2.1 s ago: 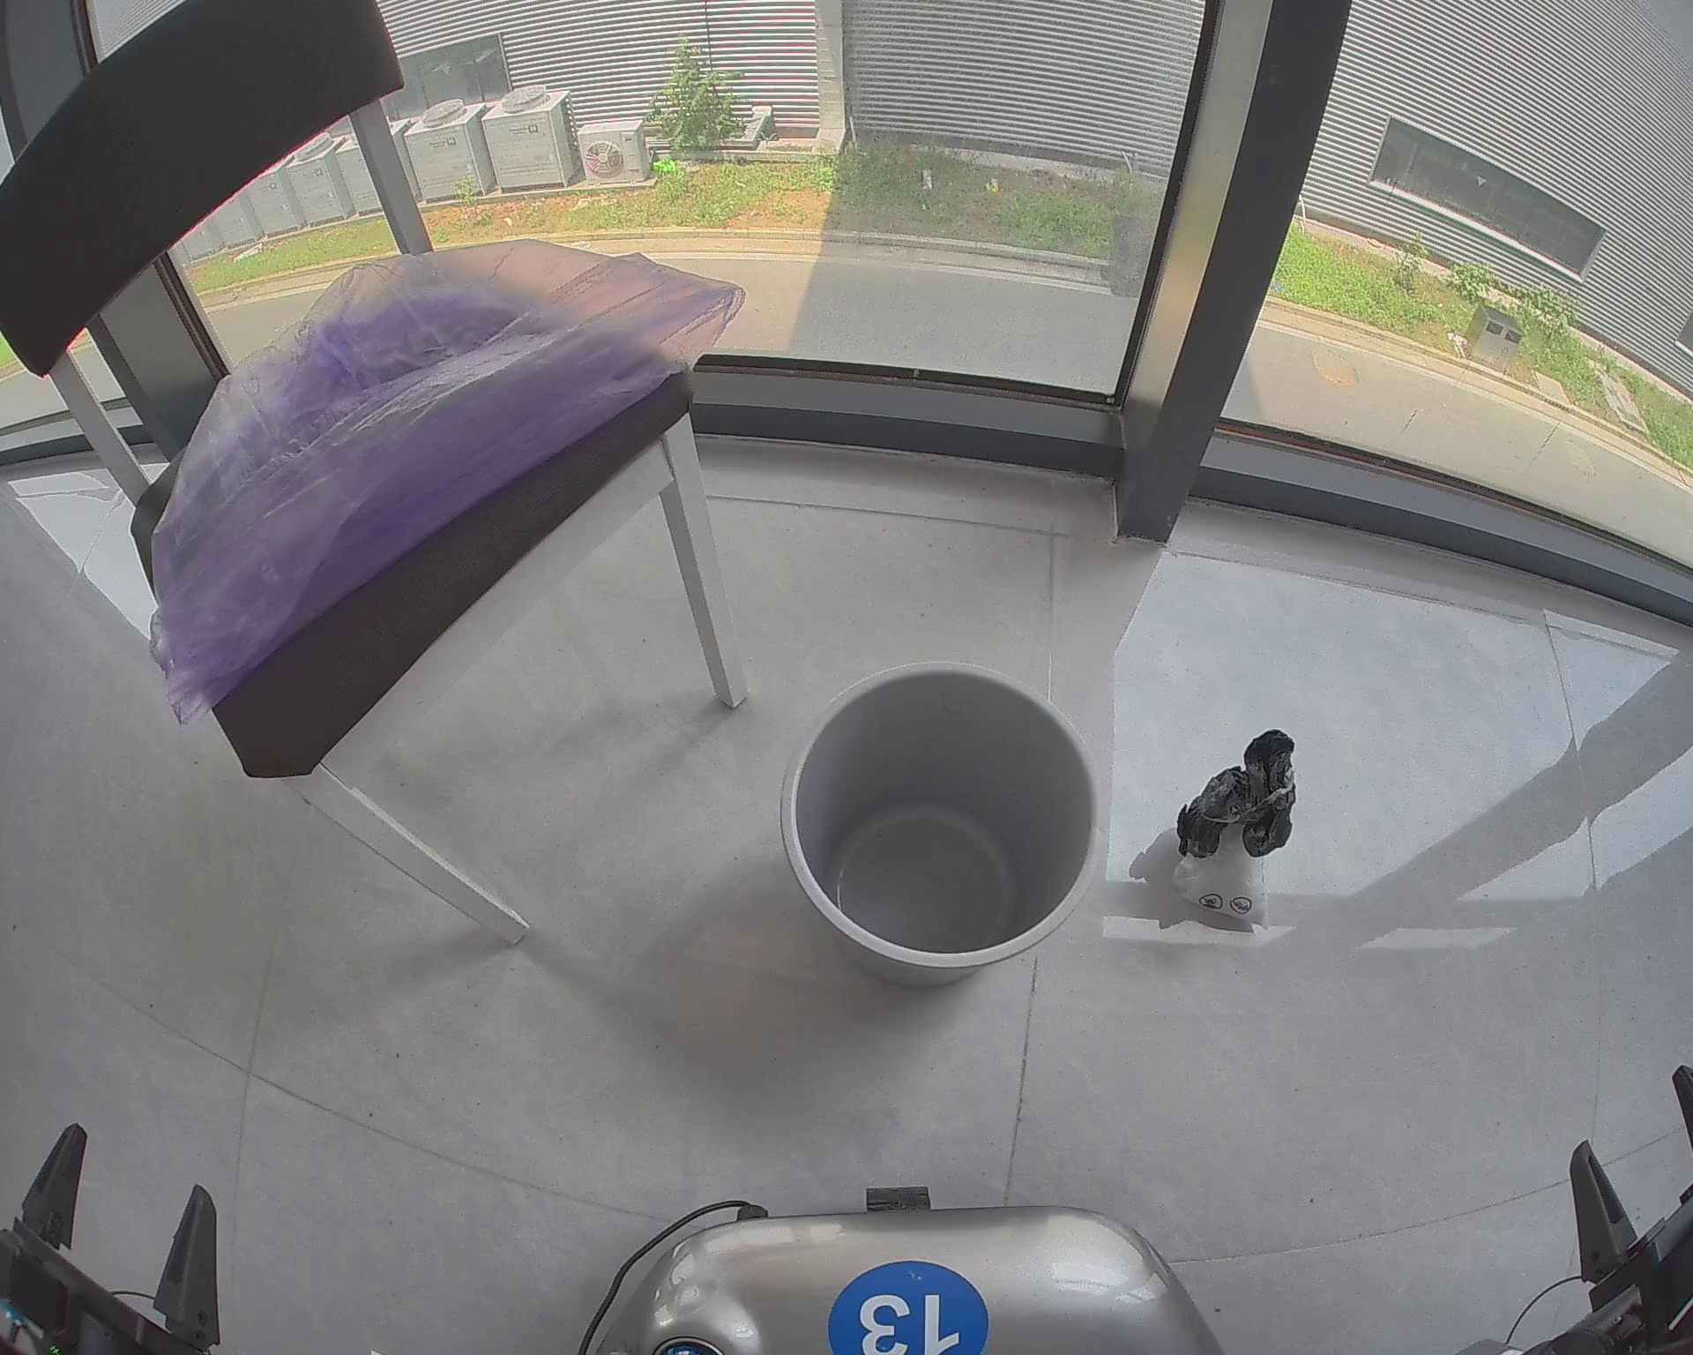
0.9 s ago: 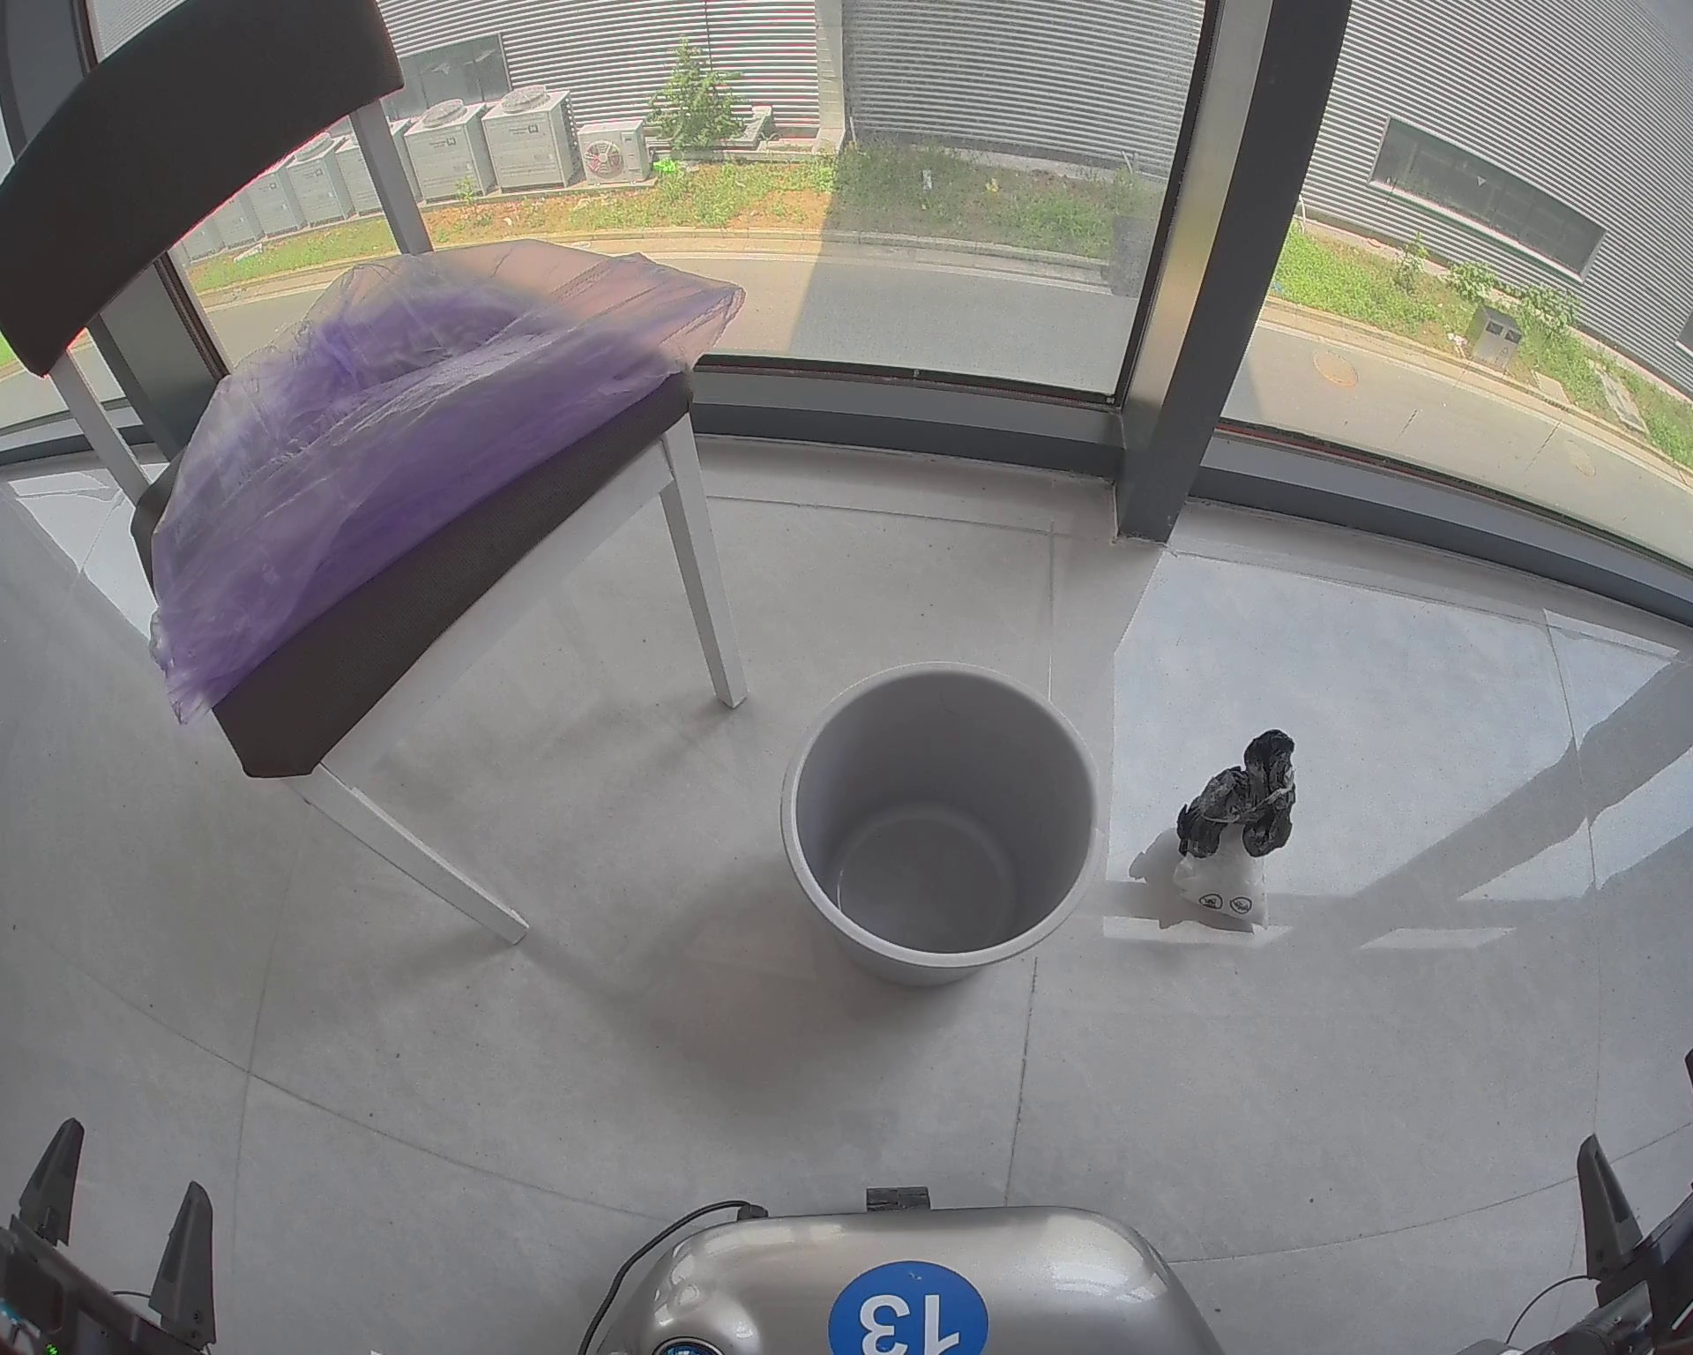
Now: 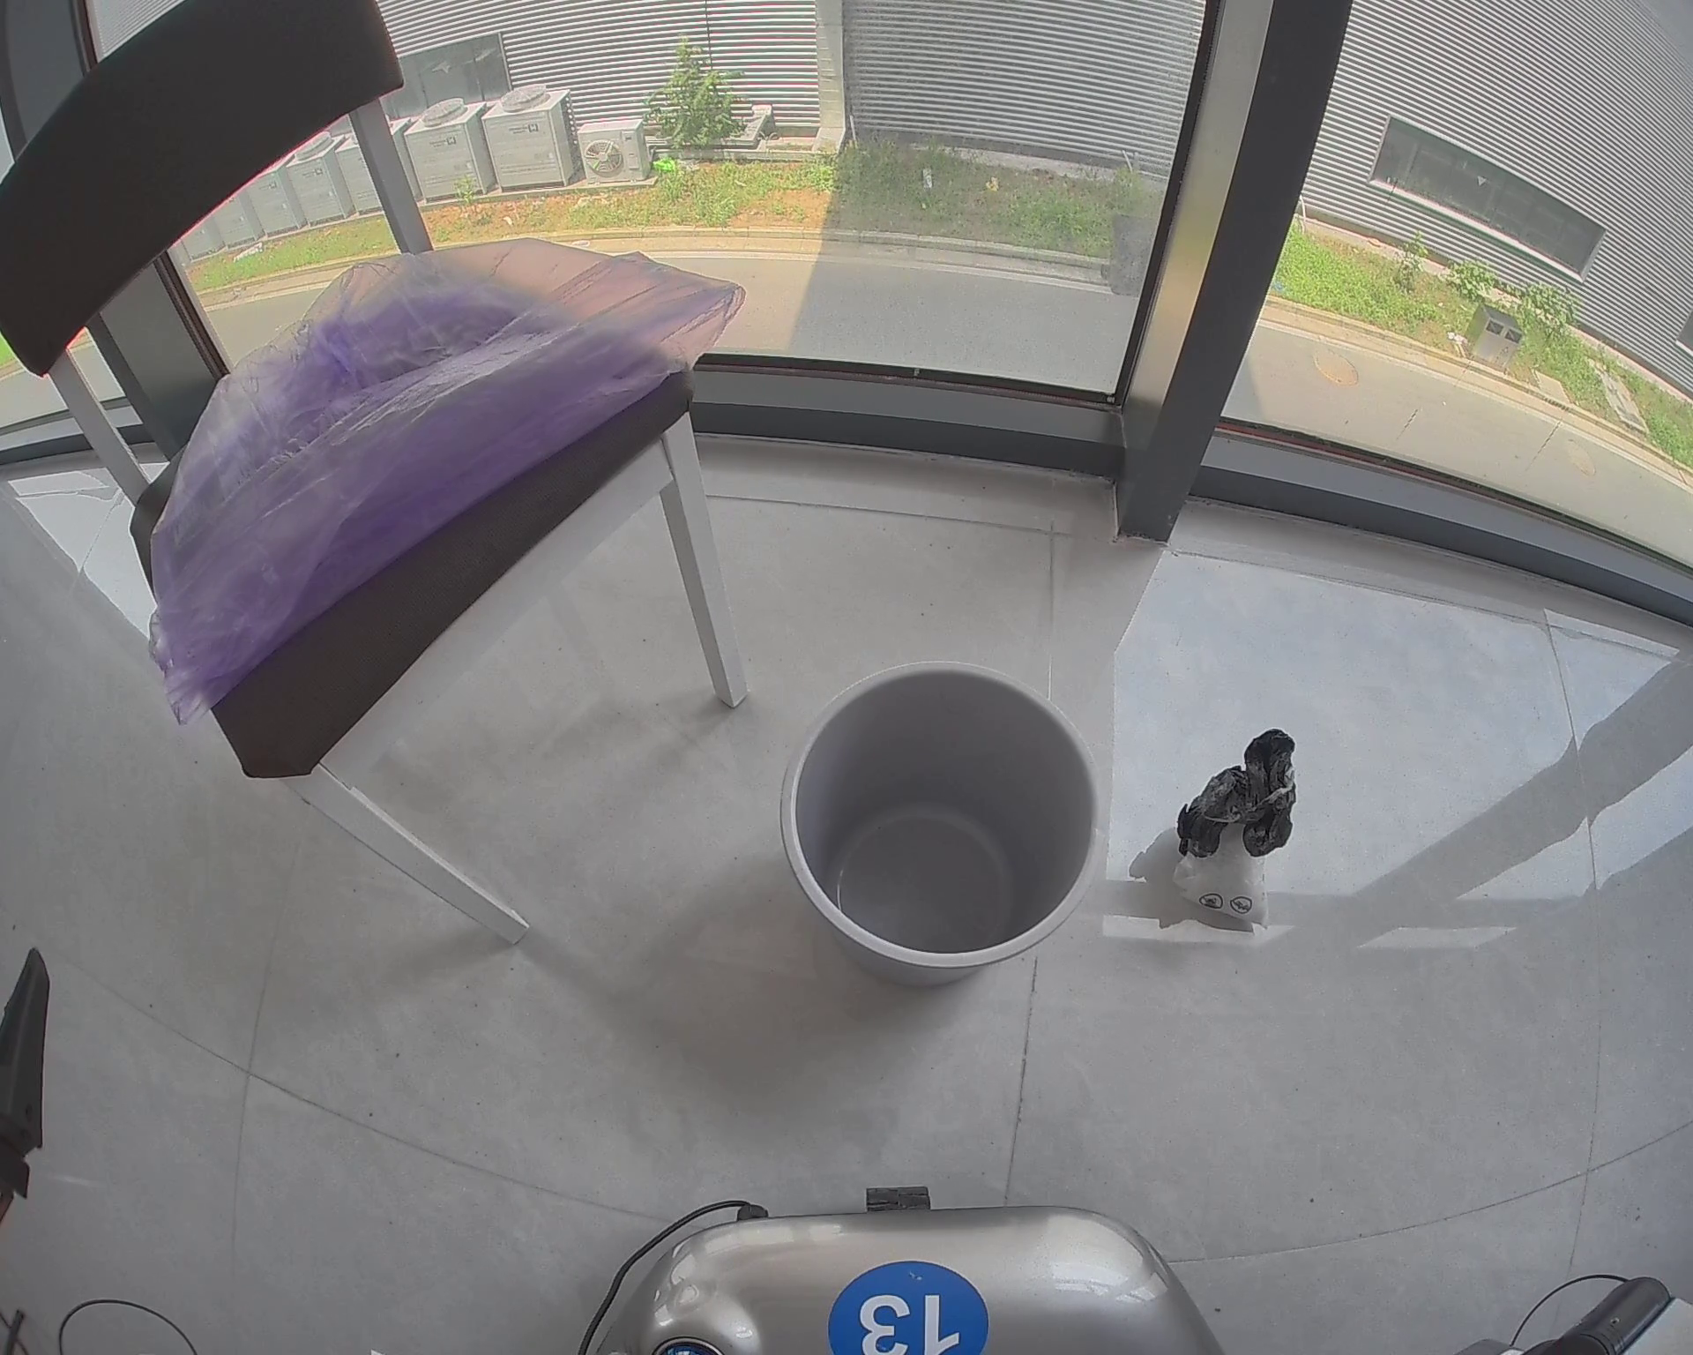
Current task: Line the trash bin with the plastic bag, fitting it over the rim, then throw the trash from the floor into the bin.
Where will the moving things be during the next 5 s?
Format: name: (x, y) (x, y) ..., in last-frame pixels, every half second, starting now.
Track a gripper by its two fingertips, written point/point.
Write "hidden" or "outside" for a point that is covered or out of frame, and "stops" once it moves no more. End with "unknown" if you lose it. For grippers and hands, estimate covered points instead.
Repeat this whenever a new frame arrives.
robot's left gripper: outside/(50, 959) outside/(114, 896) (11, 708)/(135, 779) (54, 687)/(171, 745) (76, 690)/(188, 735) (85, 679)/(197, 715) (80, 655)/(192, 681) (102, 643)/(216, 658) (107, 636)/(221, 650) (81, 595)/(194, 601) (84, 611)/(197, 611)
robot's right gripper: outside outside (1690, 520)/outside outside outside outside outside outside outside outside outside

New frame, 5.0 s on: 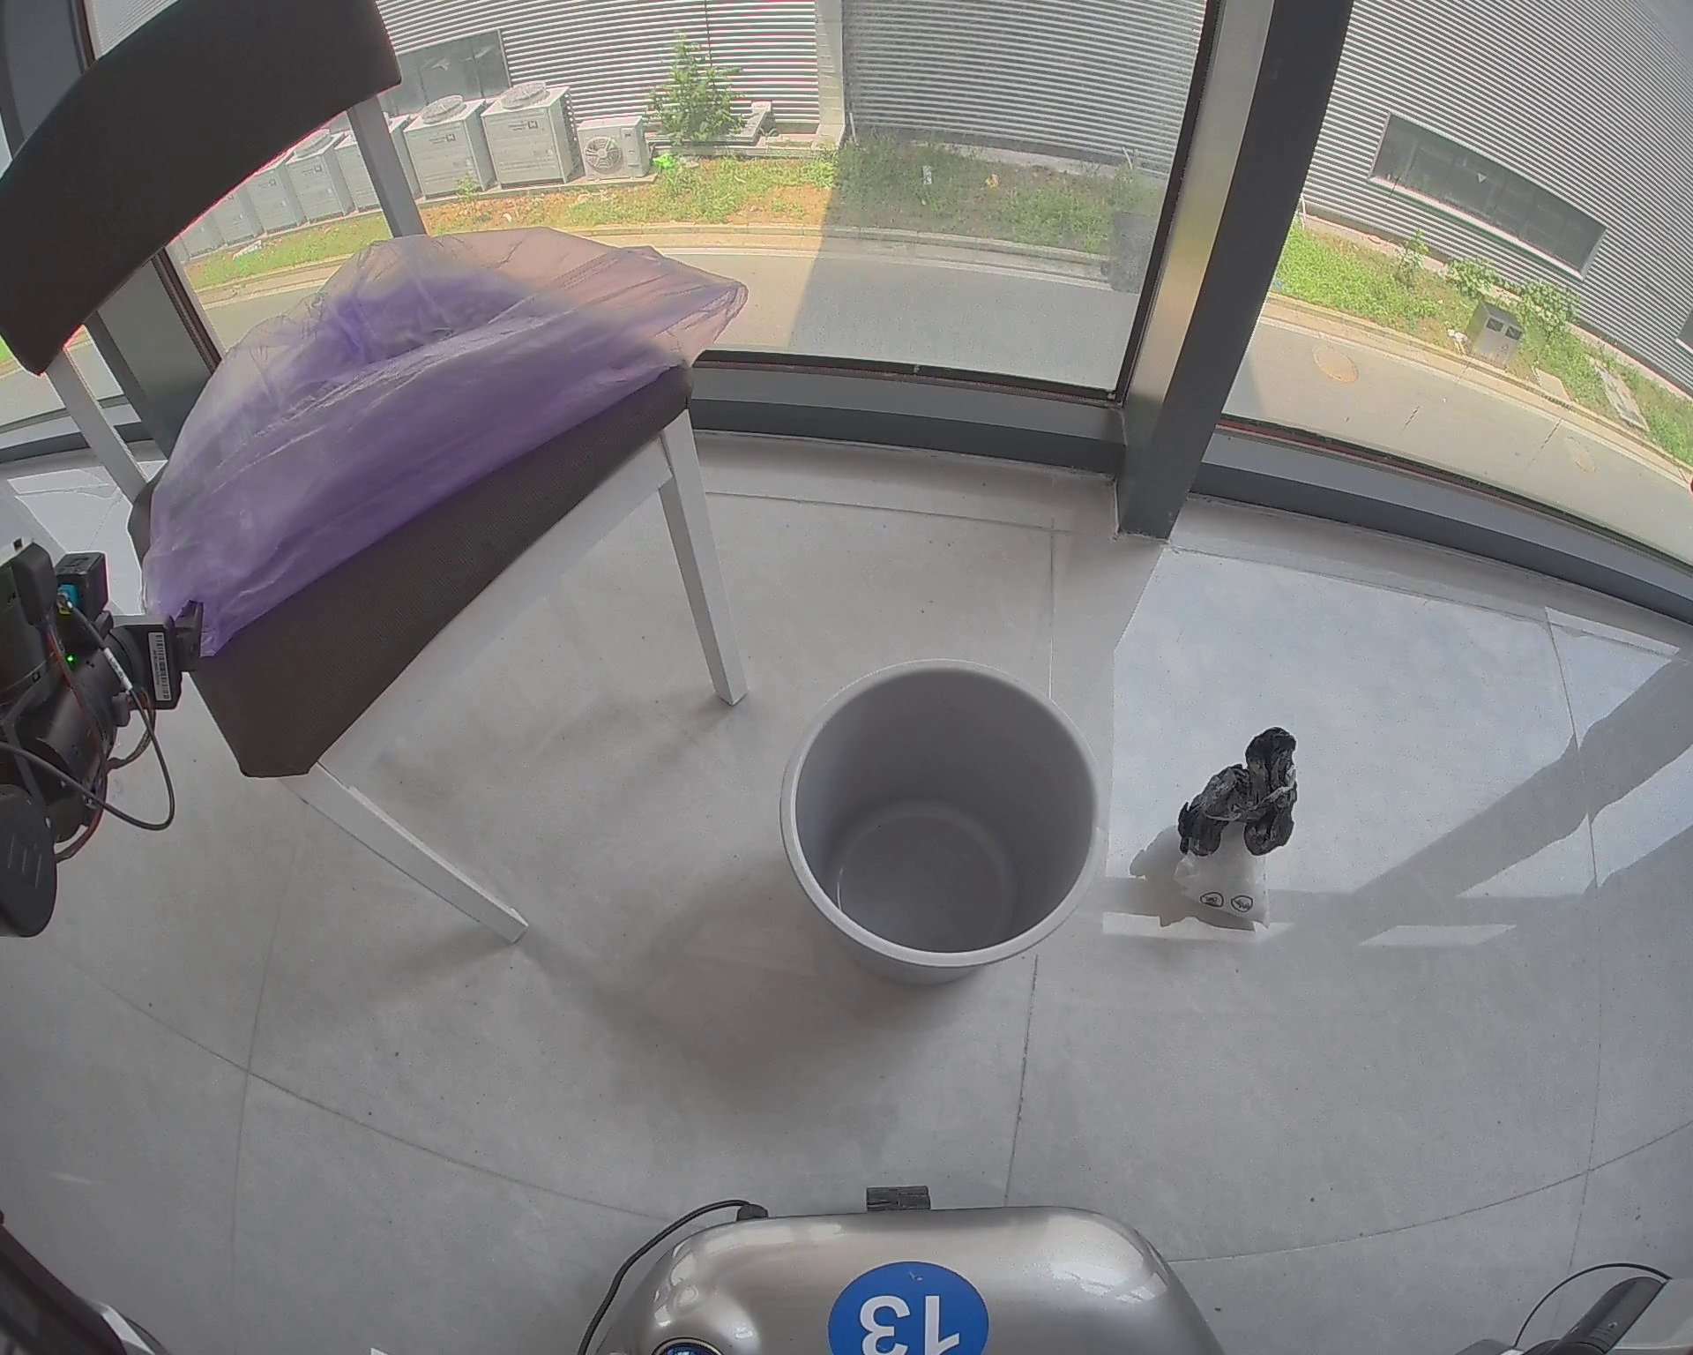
purple plastic bag: (410, 410) (413, 409) (413, 405) (412, 401) (407, 400) (397, 402) (398, 399) (416, 372) (439, 336) (439, 310) (458, 310)
robot's left gripper: (84, 611)/(197, 611) (94, 622)/(205, 617) (96, 600)/(205, 585) (81, 588)/(190, 561) (77, 582)/(186, 556) (126, 574)/(131, 573) (124, 550)/(129, 548) (158, 409)/(164, 407) (192, 294)/(200, 291) (238, 217)/(246, 214) (313, 185)/(321, 182)
robot's right gripper: outside outside outside outside outside outside outside (1648, 430)/(1668, 519) (1556, 482)/(1588, 560) (1515, 545)/(1548, 606) (1470, 642)/(1515, 668)

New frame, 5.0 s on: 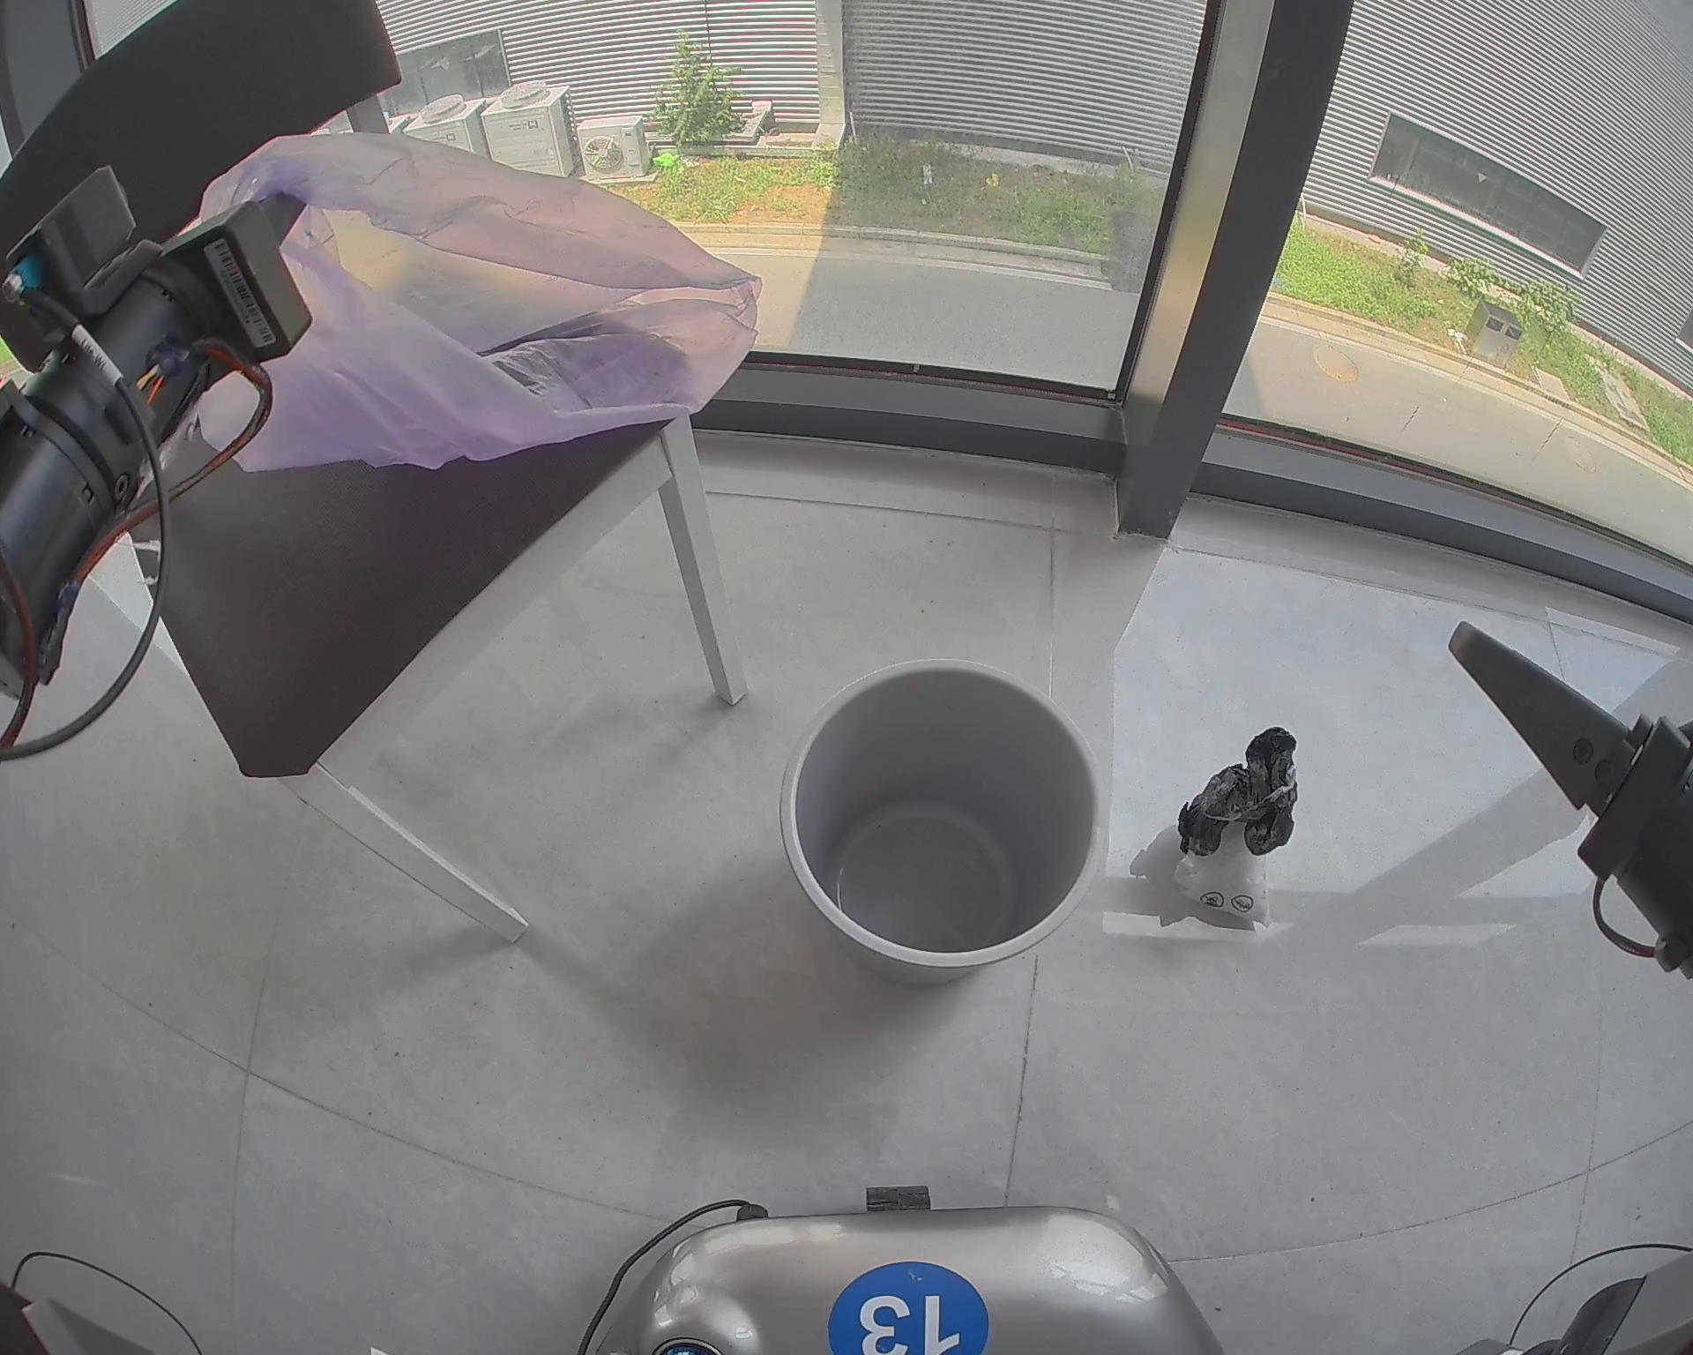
purple plastic bag: (458, 310) (503, 304) (552, 291) (633, 299) (746, 355) (806, 407) (806, 405) (779, 357) (766, 326) (755, 325) (754, 348)
robot's left gripper: (313, 185)/(321, 182) (434, 169)/(443, 166) (544, 115)/(554, 113) (689, 57)/(701, 55) (738, 24)/(751, 21) outside outside outside outside outside outside
robot's right gripper: (1470, 642)/(1515, 668) (1432, 704)/(1495, 692) (1361, 601)/(1437, 594) (1333, 663)/(1417, 637) (1277, 710)/(1373, 679) (1256, 745)/(1353, 710) (1154, 901)/(1266, 838) (1125, 814)/(1233, 801) (1188, 673)/(1286, 705) (1142, 631)/(1239, 701) (1109, 645)/(1208, 714)

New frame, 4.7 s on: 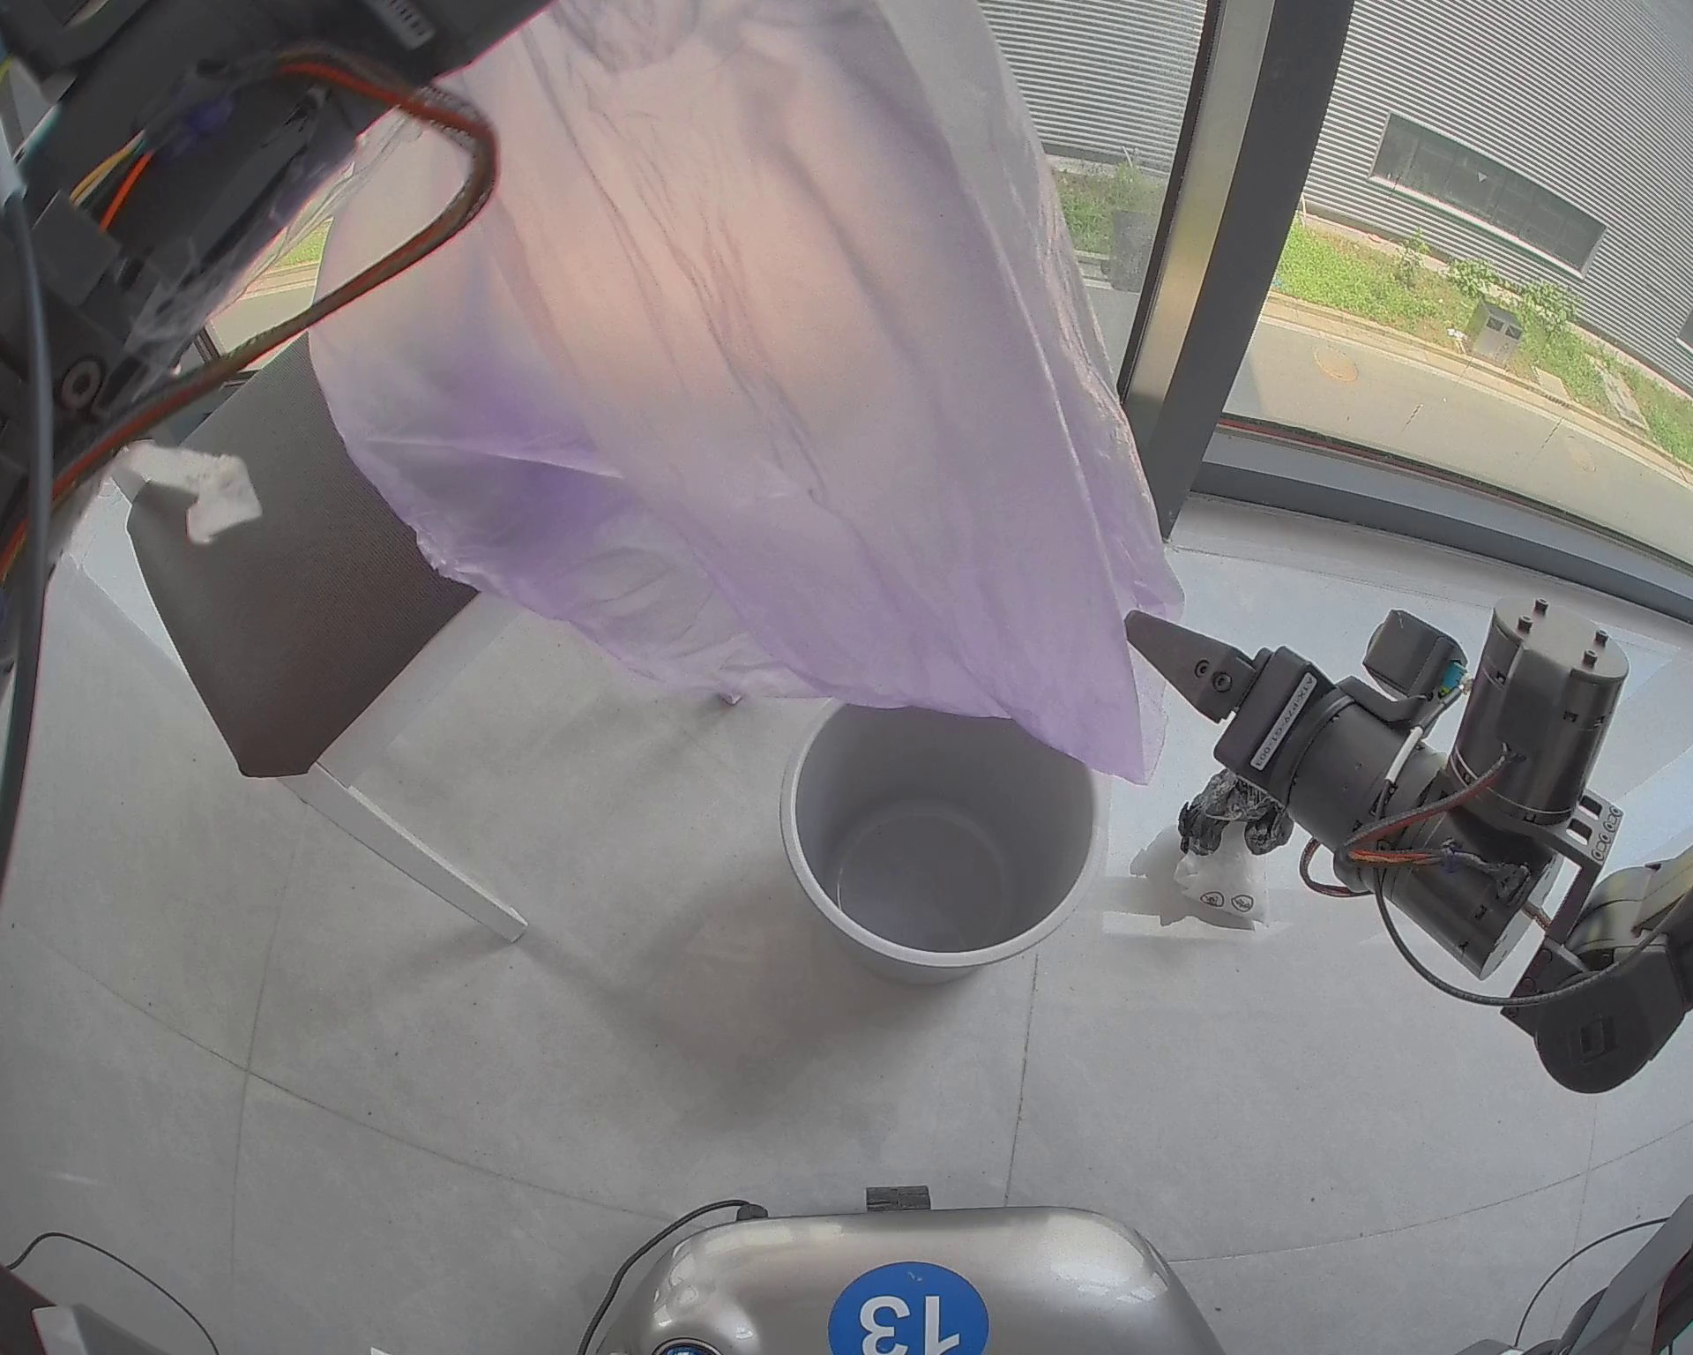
purple plastic bag: (751, 331) (757, 360) (765, 364) (793, 382) (765, 372) (752, 376) (747, 385) (742, 395) (744, 397) stops
robot's right gripper: (1131, 623)/(1227, 697) (1093, 679)/(1196, 741) (1072, 756)/(1184, 804) (1081, 792)/(1199, 828) (1093, 745)/(1202, 794) (1018, 774)/(1116, 830) (972, 780)/(1057, 838) (941, 831)/(1028, 882) (955, 816)/(1041, 867) (973, 791)/(1056, 846) (1020, 813)/(1033, 822)

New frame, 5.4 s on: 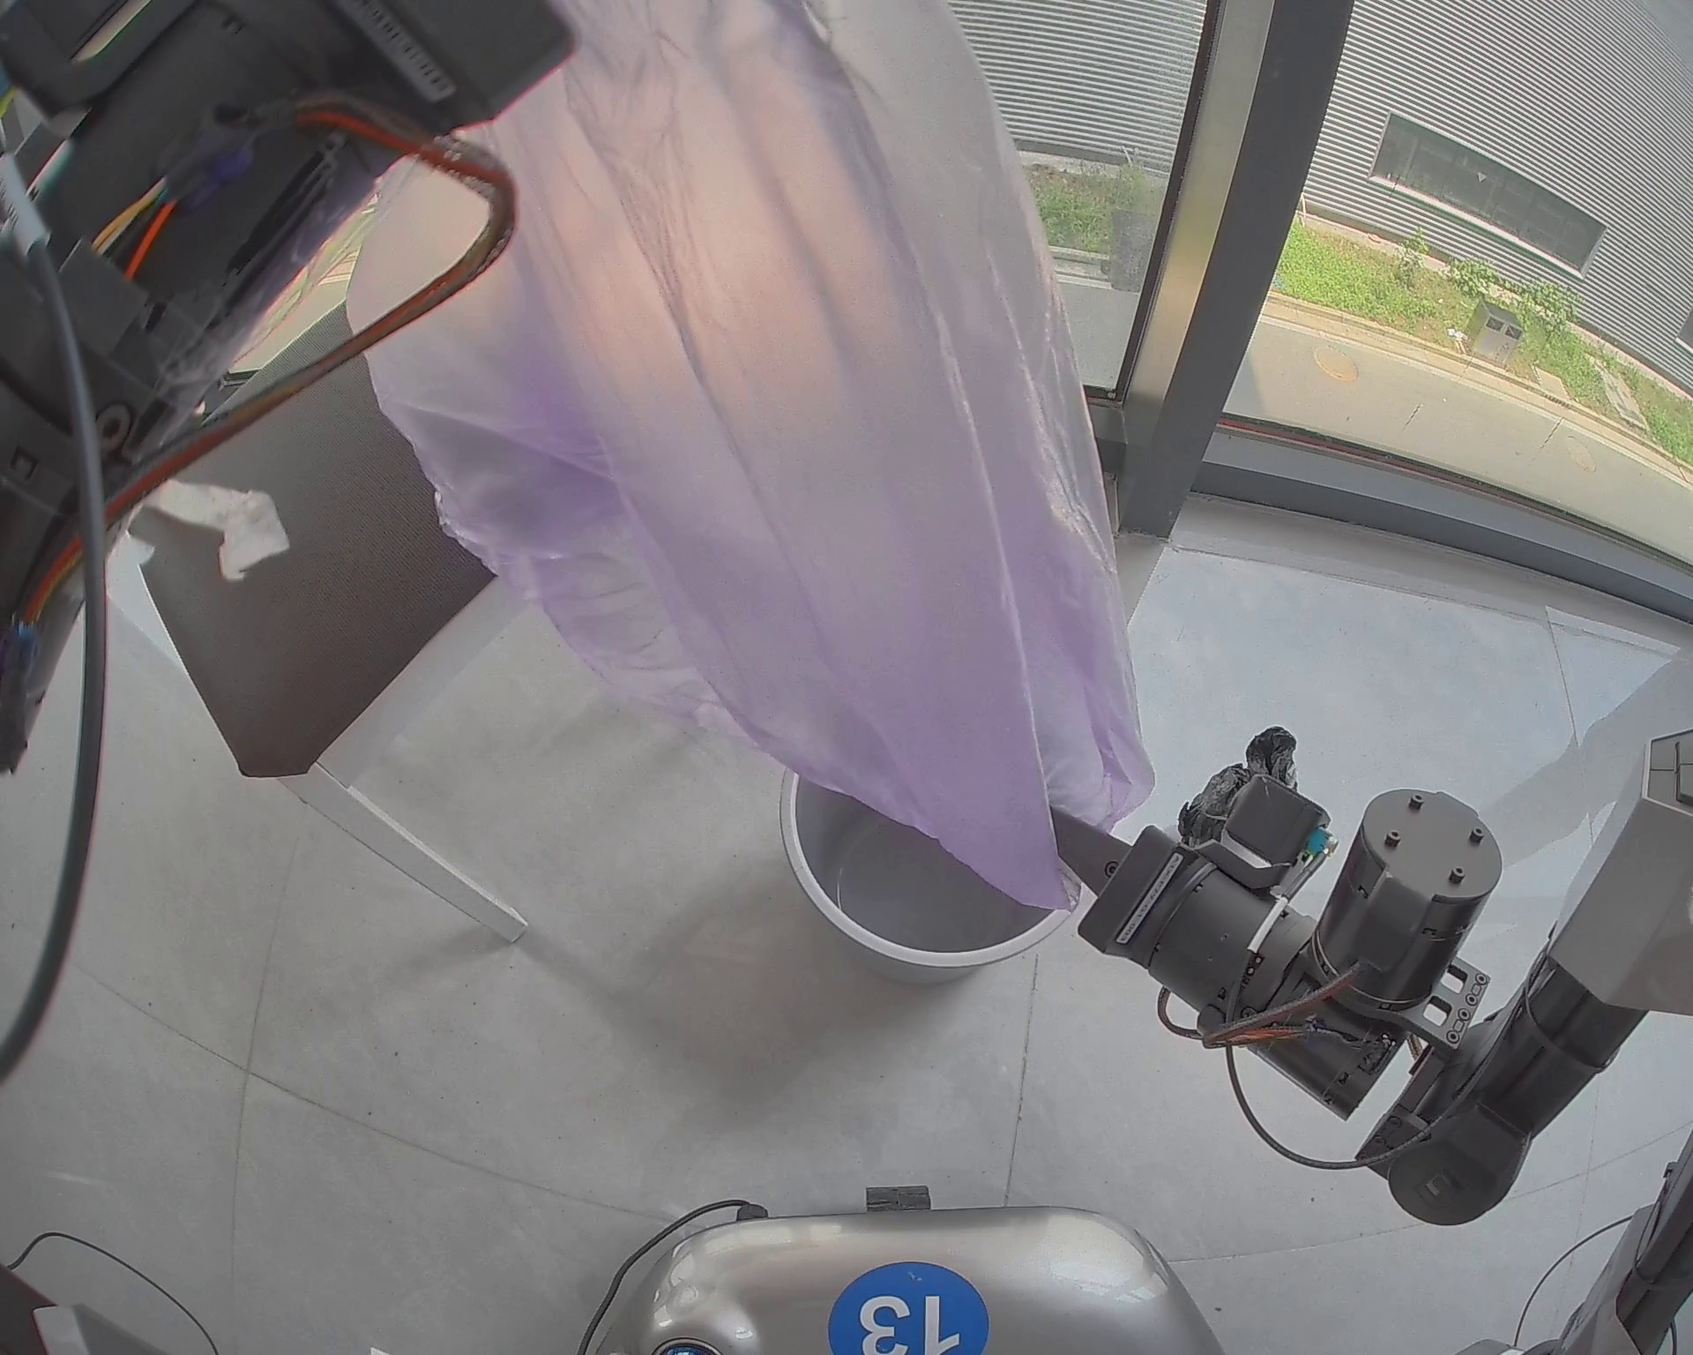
purple plastic bag: (765, 402) (786, 437) (780, 471) (794, 566) (828, 658) (842, 754) (862, 820) (881, 887) (913, 847) (936, 760) (937, 752)
robot's left gripper: outside outside (452, 106)/(461, 104) (413, 249)/(422, 249) (448, 464)/(456, 467) (447, 613)/(456, 618) (392, 707)/(400, 713) (434, 740)/(442, 747) (491, 666)/(499, 672) (455, 677)/(462, 682) (421, 714)/(429, 719)
robot's right gripper: (1033, 811)/(1037, 813) (1060, 778)/(1065, 780) (1110, 745)/(1115, 746) (1166, 724)/(1171, 724) (1202, 726)/(1207, 726) (1203, 764)/(1207, 762) (1217, 872)/(1223, 868) (1253, 963)/(1258, 958) (1330, 868)/(1335, 861) (1396, 827)/(1401, 822) (1427, 860)/(1433, 855)

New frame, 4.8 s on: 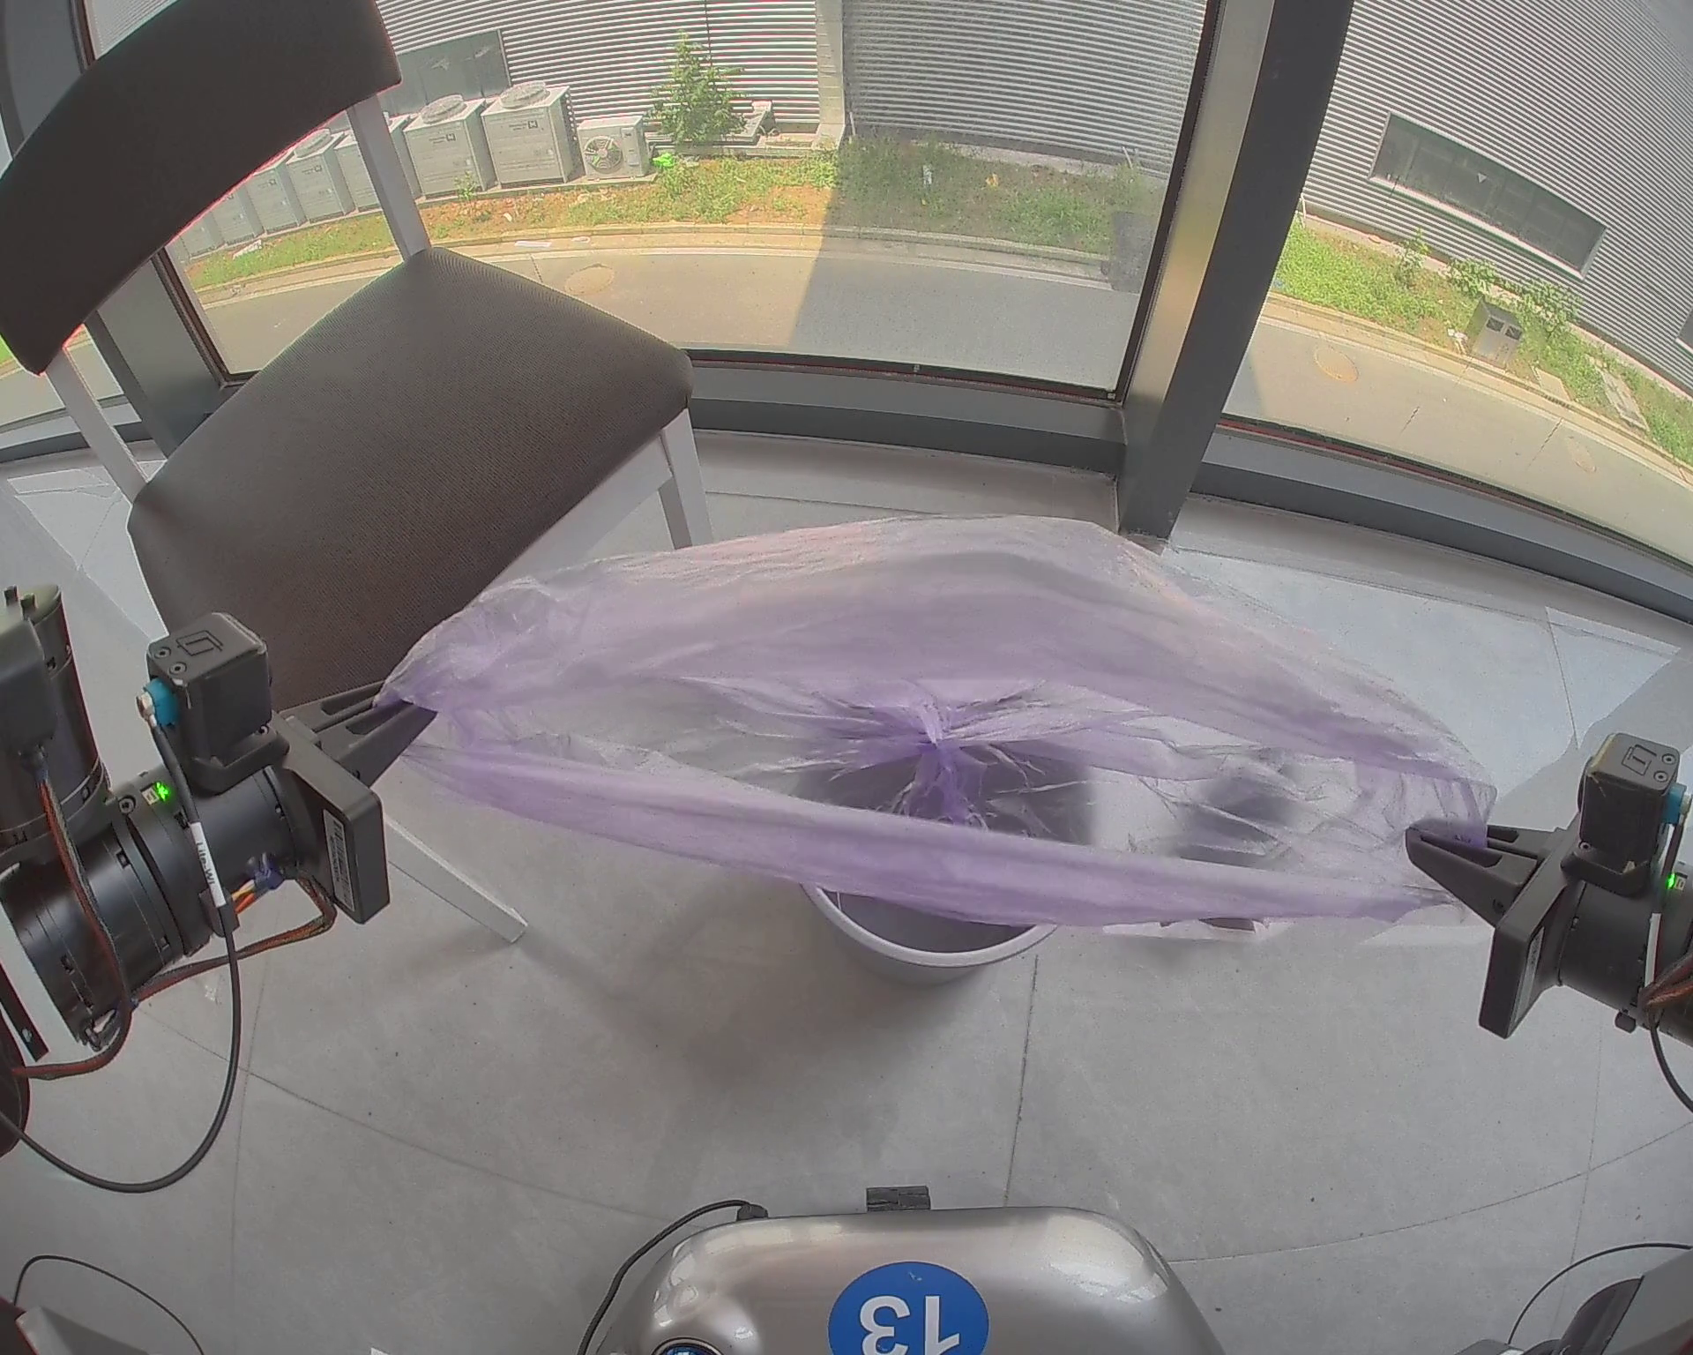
purple plastic bag: (936, 728) (939, 789) (977, 694) (1012, 654) (987, 671) (964, 701) (952, 730) (1005, 762) (1032, 794) stops
robot's left gripper: (428, 703)/(436, 708) (413, 706)/(420, 711) (500, 561)/(508, 566) (720, 502)/(730, 506) (845, 555)/(854, 559) (905, 608)/(914, 612) (936, 640)/(945, 644) (990, 661)/(998, 665) (981, 647)/(989, 650) (924, 633)/(931, 635) (936, 694)/(942, 695)
robot's right gripper: (1421, 844)/(1426, 838) (1437, 867)/(1442, 862) (1436, 778)/(1440, 772) (1330, 742)/(1336, 735) (1188, 729)/(1194, 722) (1065, 762)/(1072, 756) (1062, 790)/(1068, 786) (1145, 863)/(1150, 859) (1179, 969)/(1184, 965) (1186, 962)/(1190, 958) (1150, 972)/(1154, 967)

